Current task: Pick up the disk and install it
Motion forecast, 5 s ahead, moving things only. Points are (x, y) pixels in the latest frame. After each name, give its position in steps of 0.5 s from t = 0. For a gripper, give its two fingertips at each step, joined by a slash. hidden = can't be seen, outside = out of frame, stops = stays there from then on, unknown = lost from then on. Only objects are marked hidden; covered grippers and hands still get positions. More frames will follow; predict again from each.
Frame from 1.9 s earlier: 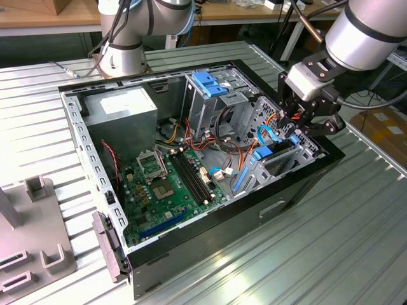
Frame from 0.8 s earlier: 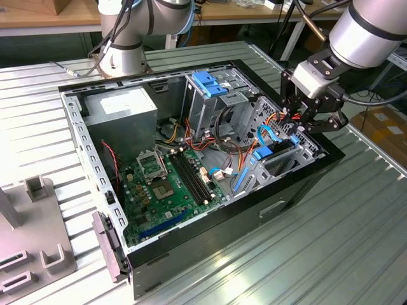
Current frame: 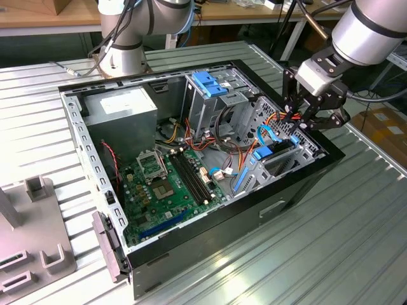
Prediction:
gripper: (288, 120)/(296, 127) (291, 118)/(298, 125) (293, 116)/(300, 123) (295, 114)/(303, 121) (297, 112)/(305, 119) (299, 110)/(306, 117) (299, 110)/(307, 116) (298, 110)/(306, 116) (297, 110)/(305, 116) stops

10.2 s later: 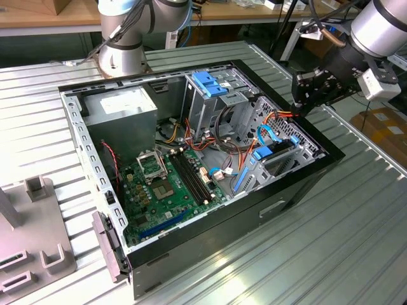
gripper: (294, 109)/(302, 110) (294, 109)/(302, 109) (296, 109)/(304, 109) (298, 108)/(306, 108) (298, 109)/(306, 108) (302, 113)/(310, 112) (302, 113)/(310, 112) (302, 113)/(310, 113) (300, 113)/(309, 113) stops

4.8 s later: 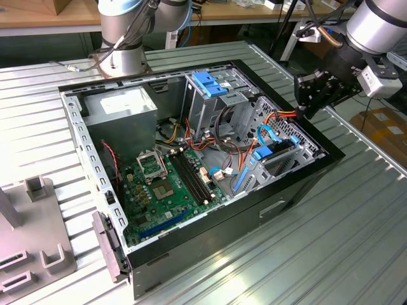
multicoloured SATA power cable: (277, 115) (277, 115) (277, 115) (277, 115) (277, 115) (278, 114) (277, 114) (273, 115) (269, 117) stops
gripper: (299, 112)/(307, 112) (296, 110)/(304, 111) (296, 110)/(305, 110) (298, 110)/(303, 110) (299, 110)/(302, 110) (300, 110)/(302, 110) (301, 107)/(303, 108) (295, 110)/(297, 110) (289, 112)/(292, 112) stops

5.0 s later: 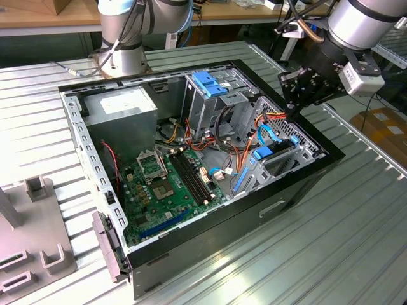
gripper: (289, 112)/(292, 112) (290, 112)/(293, 112) (289, 112)/(292, 113) (288, 113)/(291, 113) (290, 114)/(293, 114) (291, 114)/(294, 115) (292, 115)/(295, 116) (293, 116)/(296, 117) (294, 116)/(297, 117) stops

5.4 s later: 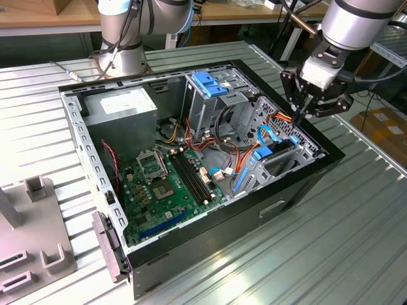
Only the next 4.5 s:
gripper: (297, 118)/(300, 120) (298, 119)/(301, 121) (299, 120)/(301, 122) (296, 121)/(298, 123) (293, 122)/(295, 124) (292, 123)/(294, 125) (291, 124)/(293, 126) (291, 124)/(293, 126) (288, 121)/(290, 123) (288, 121)/(290, 123)

